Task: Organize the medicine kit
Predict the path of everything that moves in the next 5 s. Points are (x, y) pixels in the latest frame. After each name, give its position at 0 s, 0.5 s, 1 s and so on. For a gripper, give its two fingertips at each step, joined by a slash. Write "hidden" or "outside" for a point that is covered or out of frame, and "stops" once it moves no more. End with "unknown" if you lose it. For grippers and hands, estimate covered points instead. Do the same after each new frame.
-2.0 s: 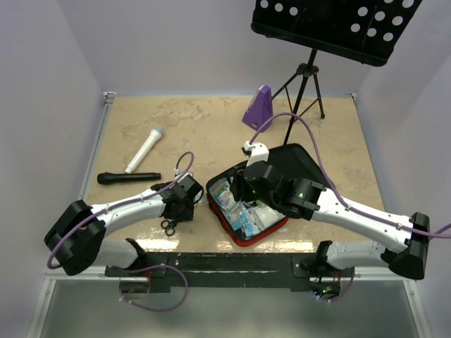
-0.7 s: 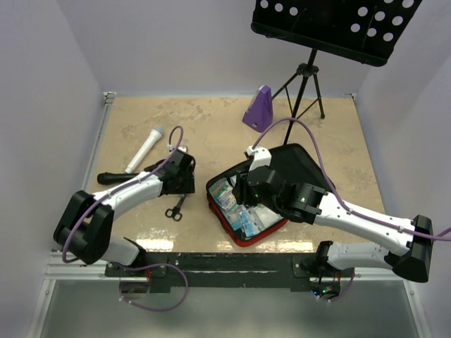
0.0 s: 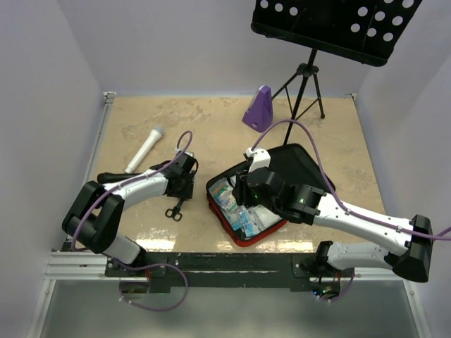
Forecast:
small black-handled scissors: (178, 206) (178, 206) (178, 206) (176, 207) (176, 199) (195, 184) (219, 184) (237, 194) (241, 199) stops
robot's left gripper: (180, 195)/(189, 196) (182, 194)/(188, 195) (184, 194)/(186, 194) (183, 196)/(185, 196) (182, 194)/(184, 194) (198, 164)/(200, 164) (229, 174)/(230, 173) (236, 179)/(237, 178) (237, 185)/(238, 183) (228, 190)/(234, 181) (207, 203)/(221, 198)
robot's right gripper: (233, 191)/(244, 188) (234, 191)/(244, 189) (234, 191)/(244, 188) (234, 192)/(245, 189) (234, 192)/(245, 189) (234, 192)/(245, 189) (242, 189)/(253, 186) (245, 189)/(256, 186) (245, 189)/(257, 186) (245, 189)/(257, 186) (240, 191)/(251, 189)

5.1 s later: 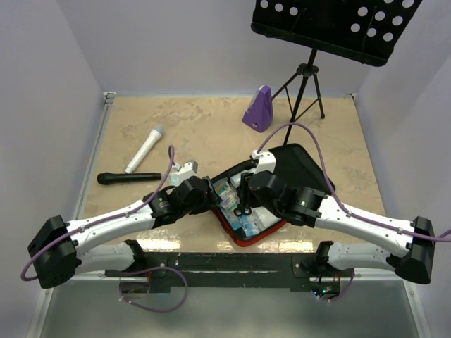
small black-handled scissors: (239, 201) (230, 198) (216, 191) (212, 189) stops
small clear plastic packet: (182, 180) hidden (178, 175) (177, 172) (177, 170) (178, 169) (177, 171) (179, 165) (190, 164) (204, 170) (200, 174)
red first aid case: (268, 194) (261, 195) (250, 193) (245, 192) stops
robot's left gripper: (206, 204)/(221, 199) (201, 196)/(211, 194) (185, 170)/(194, 169) (166, 160)/(183, 156) (163, 195)/(177, 183) (168, 180)/(177, 170) (169, 180)/(169, 180) (166, 154)/(166, 154) (192, 152)/(192, 152) (204, 163)/(204, 163) (200, 169)/(200, 169)
robot's right gripper: (238, 192)/(250, 190) (238, 192)/(250, 189) (240, 193)/(252, 191) (240, 193)/(251, 191) (239, 193)/(250, 191) (239, 194)/(250, 192) (239, 194)/(251, 192) (242, 186)/(257, 187) (263, 190)/(278, 197) (277, 184)/(290, 198) (258, 187)/(273, 195)

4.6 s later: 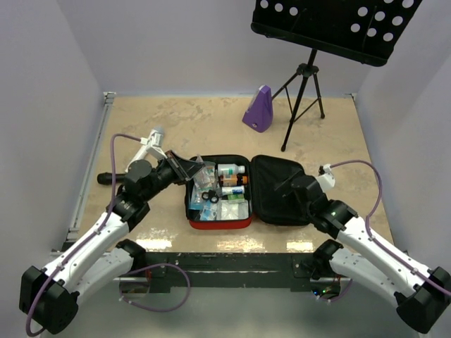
small black-handled scissors: (211, 189) (210, 188) (195, 185) (182, 185) (181, 185) (180, 186) (180, 186) (181, 185) stops
small clear plastic packet: (204, 171) (199, 174) (191, 179) (185, 180) (183, 178) (180, 176) (180, 176) (180, 177) (180, 174) (195, 146) (213, 127)
red first aid case: (245, 192) (245, 190) (231, 184) (218, 180) (216, 181) (215, 181) (215, 181) (217, 170) (210, 165) stops
robot's left gripper: (204, 164)/(204, 164) (199, 169)/(199, 169) (190, 172)/(190, 172) (186, 174)/(186, 174) (184, 171)/(184, 171) (183, 170)/(183, 170) (182, 170)/(182, 170) (182, 171)/(182, 171) (182, 169)/(182, 169) (194, 139)/(194, 139) (214, 115)/(214, 115)
robot's right gripper: (275, 185)/(289, 199) (256, 186)/(271, 193) (233, 169)/(248, 170) (218, 160)/(237, 162) (244, 187)/(259, 195) (235, 198)/(248, 208) (236, 188)/(248, 200) (240, 171)/(251, 179) (232, 141)/(248, 142) (222, 149)/(241, 146) (221, 158)/(239, 151)

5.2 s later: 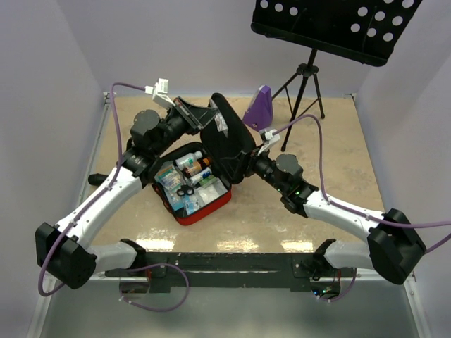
small clear plastic packet: (220, 120) (231, 117) (232, 125) (226, 136) (219, 146) hidden hidden hidden hidden hidden hidden
red first aid case: (206, 164) (206, 164) (205, 164) (203, 164) (199, 168) (190, 181) (190, 182) (200, 177) (207, 175) (208, 175) (212, 174)
robot's left gripper: (218, 110)/(218, 110) (229, 104)/(229, 104) (233, 113)/(233, 113) (227, 117)/(236, 111) (144, 143)/(162, 133) (143, 156)/(161, 145) (158, 195)/(174, 187) (177, 185)/(192, 181) (176, 146)/(196, 144) (157, 185)/(170, 178) (182, 208)/(193, 202)
robot's right gripper: (220, 160)/(237, 151) (221, 163)/(238, 153) (222, 163)/(239, 154) (221, 164)/(239, 154) (215, 164)/(232, 151) (217, 170)/(234, 160) (206, 169)/(223, 164) (220, 191)/(235, 186) (218, 192)/(236, 186) (216, 132)/(237, 132) (223, 155)/(242, 153)

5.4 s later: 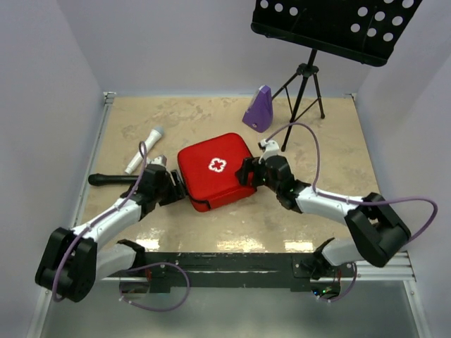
red first aid case: (217, 172) (215, 171) (211, 166) (208, 161) (207, 158) stops
robot's left gripper: (178, 196)/(190, 192) (162, 161)/(177, 155) (166, 165)/(179, 159) (175, 177)/(186, 173) (181, 180)/(190, 176) (176, 155)/(187, 151) (178, 156)/(187, 152) (181, 168)/(185, 166) (178, 174)/(183, 172) stops
robot's right gripper: (233, 175)/(251, 171) (218, 200)/(237, 196) (212, 216)/(232, 210) (214, 187)/(234, 187) (217, 169)/(237, 167) (209, 199)/(228, 196) (204, 196)/(225, 194) (210, 190)/(227, 190) (215, 193)/(225, 194) stops

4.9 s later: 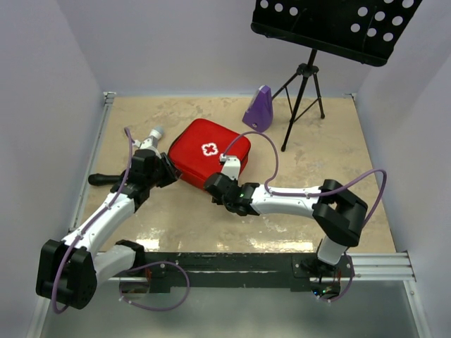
red first aid case: (209, 156) (210, 156) (212, 156) (212, 155) (208, 154) (210, 156) (213, 159) (211, 165) stops
robot's left gripper: (177, 174)/(182, 172) (168, 158)/(180, 153) (173, 155)/(188, 150) (183, 175)/(185, 174) (164, 173)/(180, 168) (164, 159)/(181, 154) (176, 154)/(176, 154) (172, 170)/(172, 170) (160, 168)/(170, 164) (177, 169)/(185, 166) (183, 170)/(191, 167)
robot's right gripper: (216, 192)/(222, 192) (206, 189)/(227, 189) (216, 175)/(236, 178) (217, 174)/(236, 175) (221, 174)/(234, 171) (223, 179)/(237, 174) (225, 183)/(239, 179) (225, 189)/(244, 183) (218, 205)/(238, 201) (213, 199)/(231, 197) (220, 199)/(230, 199)

